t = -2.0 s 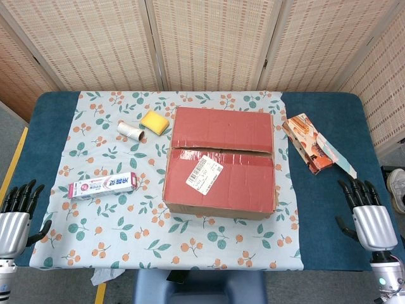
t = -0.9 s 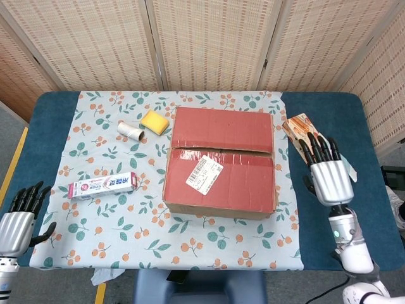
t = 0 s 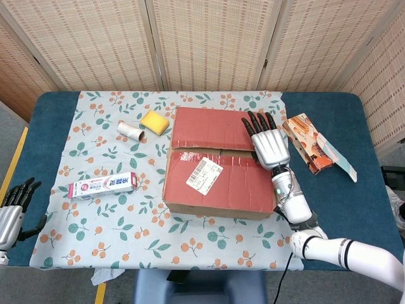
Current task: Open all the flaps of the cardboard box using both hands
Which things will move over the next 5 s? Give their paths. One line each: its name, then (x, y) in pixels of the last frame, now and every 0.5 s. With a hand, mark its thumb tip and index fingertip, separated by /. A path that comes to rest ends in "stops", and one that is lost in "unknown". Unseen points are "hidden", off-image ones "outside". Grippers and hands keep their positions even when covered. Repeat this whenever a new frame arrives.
red and brown cardboard box: (221, 163) (221, 163) (220, 156) (221, 152) (220, 157) (221, 163) (221, 163) (221, 163) (221, 163) (221, 164) (221, 168)
left robot hand: (46, 215)/(40, 182) (44, 215)/(38, 182) (41, 215)/(35, 182) (37, 214)/(30, 181) (39, 216)/(32, 182) (45, 216)/(41, 183) (46, 213)/(44, 182) (45, 211)/(44, 181) (45, 211)/(45, 181) (47, 212)/(47, 182) (49, 213)/(49, 183)
right robot hand: (253, 153)/(242, 118) (249, 139)/(239, 97) (245, 98)/(240, 57) (242, 90)/(239, 50) (241, 117)/(237, 77) (248, 156)/(244, 115) (257, 169)/(251, 134) (259, 172)/(253, 141) (262, 179)/(253, 146) (267, 196)/(255, 155) (271, 223)/(254, 178)

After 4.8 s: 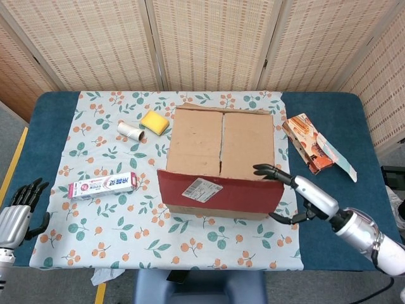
red and brown cardboard box: (221, 164) (220, 173) (220, 180) (220, 180) (220, 180) (220, 180) (220, 180) (220, 180) (222, 179) (232, 179) (230, 182)
left robot hand: (48, 213)/(48, 183) (49, 214)/(50, 184) (50, 215)/(51, 185) (47, 215)/(49, 186) (39, 215)/(45, 186) (33, 215)/(41, 186) (30, 214)/(44, 192) (29, 214)/(50, 198) (31, 213)/(53, 198) (37, 213)/(58, 197) (43, 213)/(63, 198)
right robot hand: (270, 214)/(254, 167) (272, 235)/(254, 194) (267, 244)/(252, 211) (229, 204)/(237, 189) (211, 190)/(219, 177) (200, 181)/(208, 169) (204, 180)/(213, 168) (213, 177)/(221, 165) (233, 173)/(241, 161) (273, 174)/(287, 167) (306, 191)/(316, 180)

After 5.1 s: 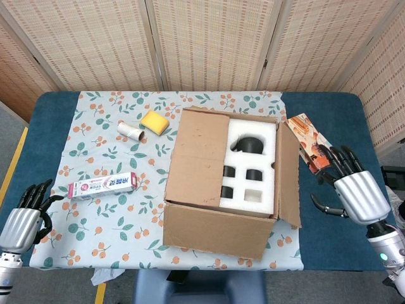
left robot hand: (44, 213)/(63, 198) (47, 213)/(66, 196) (106, 206)/(124, 196) (160, 196)/(176, 191) (198, 183)/(209, 182) (212, 179)/(221, 178) (219, 180)/(228, 180) (219, 174)/(228, 170) (217, 173)/(227, 168) (215, 174)/(226, 168) (213, 171)/(224, 164)
right robot hand: (311, 194)/(320, 182) (316, 201)/(319, 179) (342, 207)/(346, 185) (363, 210)/(367, 188) (371, 207)/(374, 185) (373, 202)/(375, 181) (373, 201)/(374, 180) (370, 204)/(371, 183) (368, 205)/(369, 184) stops

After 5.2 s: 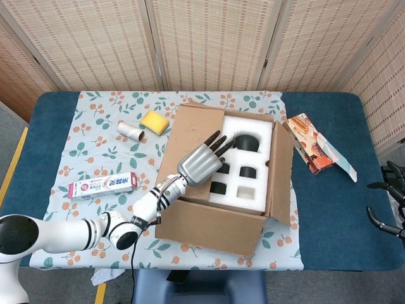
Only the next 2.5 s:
red and brown cardboard box: (223, 179) (221, 178) (221, 177) (218, 175) (214, 175) (217, 178)
left robot hand: (212, 170)/(223, 162) (207, 161)/(217, 151) (191, 152)/(198, 134) (155, 142)/(158, 114) (119, 134)/(121, 106) (98, 150)/(101, 118)
right robot hand: (368, 206)/(367, 186) (365, 209)/(364, 187) (363, 211)/(362, 189) (361, 210)/(360, 189) (359, 210)/(358, 188) (357, 210)/(360, 184)

